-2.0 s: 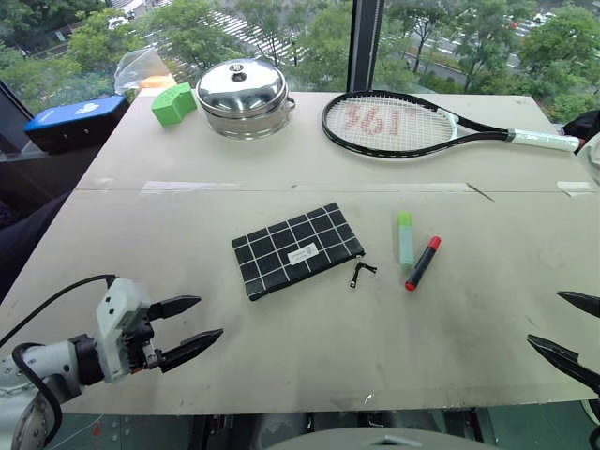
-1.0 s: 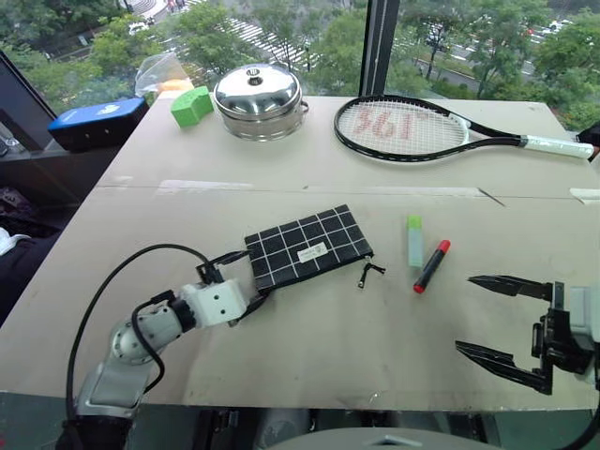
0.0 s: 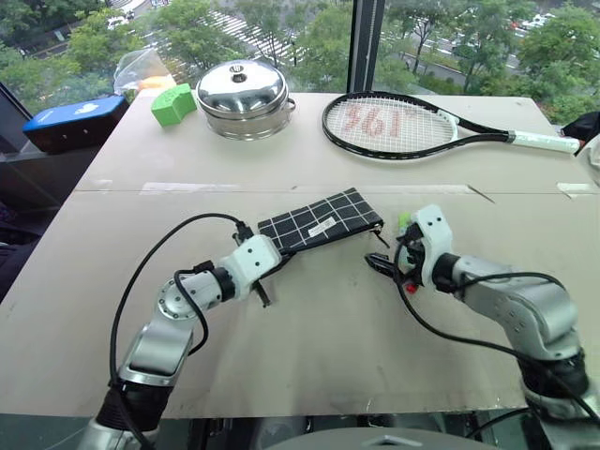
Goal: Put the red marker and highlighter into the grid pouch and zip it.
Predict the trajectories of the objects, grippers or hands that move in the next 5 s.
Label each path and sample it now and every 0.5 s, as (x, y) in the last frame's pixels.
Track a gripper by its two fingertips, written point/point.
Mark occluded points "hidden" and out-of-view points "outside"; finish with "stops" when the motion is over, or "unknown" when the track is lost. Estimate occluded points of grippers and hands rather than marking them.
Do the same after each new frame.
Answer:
black grid pouch: (319, 223) (321, 225) (320, 225) (321, 225) (326, 222) (335, 217) (344, 212) (345, 209) (345, 207) (349, 211) (347, 215)
left gripper: (284, 247)/(296, 252) (289, 250)/(300, 255) (289, 251)/(301, 256) (290, 250)/(302, 254) (295, 244)/(306, 249) (304, 235)/(314, 240) (310, 231)/(319, 236) (313, 227)/(321, 231) stops
right gripper: (390, 246)/(365, 257) (374, 228)/(357, 237) (374, 229)/(368, 234) (370, 231)/(366, 235) (357, 234)/(353, 237) (330, 237)/(326, 240) (326, 234)/(320, 239) (362, 215)/(350, 226) (363, 209)/(348, 219) (356, 213)/(346, 221) (350, 213)/(342, 227)

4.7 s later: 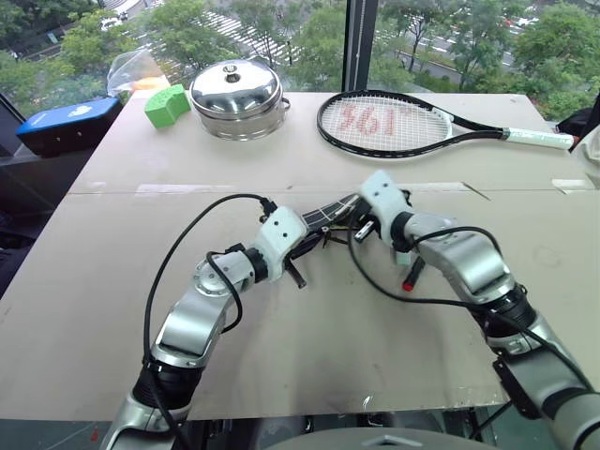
black grid pouch: (350, 213) (345, 216) (337, 214) (333, 208) (338, 209) (345, 211) (361, 218) (367, 216) (369, 217) (370, 220) (369, 222)
green highlighter: (402, 240) (404, 240) (406, 240) (399, 236) (387, 230) (375, 223) (376, 223) (374, 219) (374, 220) stops
red and black marker: (419, 263) (421, 263) (423, 264) (444, 277) hidden hidden hidden (565, 346) (550, 324) (530, 297) (457, 277)
left gripper: (317, 228)/(325, 233) (314, 228)/(323, 233) (307, 226)/(316, 230) (303, 224)/(311, 229) (307, 227)/(316, 232) (313, 232)/(322, 237) (329, 242)/(337, 247) (331, 236)/(339, 240) stops
right gripper: (349, 214)/(341, 222) (350, 213)/(342, 230) (373, 227)/(358, 246) (399, 244)/(381, 252) (396, 237)/(384, 247) (391, 228)/(384, 241) (388, 214)/(374, 241) (539, 287)/(495, 289) (558, 300)/(523, 301) (534, 294)/(519, 301) (450, 265)/(439, 278)

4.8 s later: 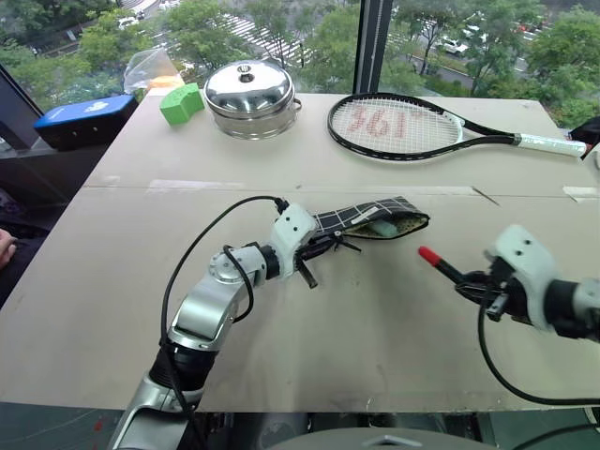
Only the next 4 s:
black grid pouch: (369, 221) (369, 223) (368, 224) (377, 223) (379, 230) (373, 230) (366, 227) (359, 224) (352, 228)
left gripper: (330, 235)/(337, 240) (335, 235)/(343, 240) (341, 235)/(348, 239) (341, 225)/(346, 231) (338, 226)/(342, 232) (333, 230)/(336, 235) (326, 231)/(330, 236) (318, 232)/(325, 237) (309, 235)/(325, 248)
right gripper: (466, 275)/(455, 287) (427, 252)/(416, 264) (387, 229)/(378, 241) (371, 217)/(368, 239) (344, 234)/(333, 253) (337, 237)/(333, 242) (367, 238)/(364, 242) (407, 237)/(403, 242) (445, 248)/(423, 263)

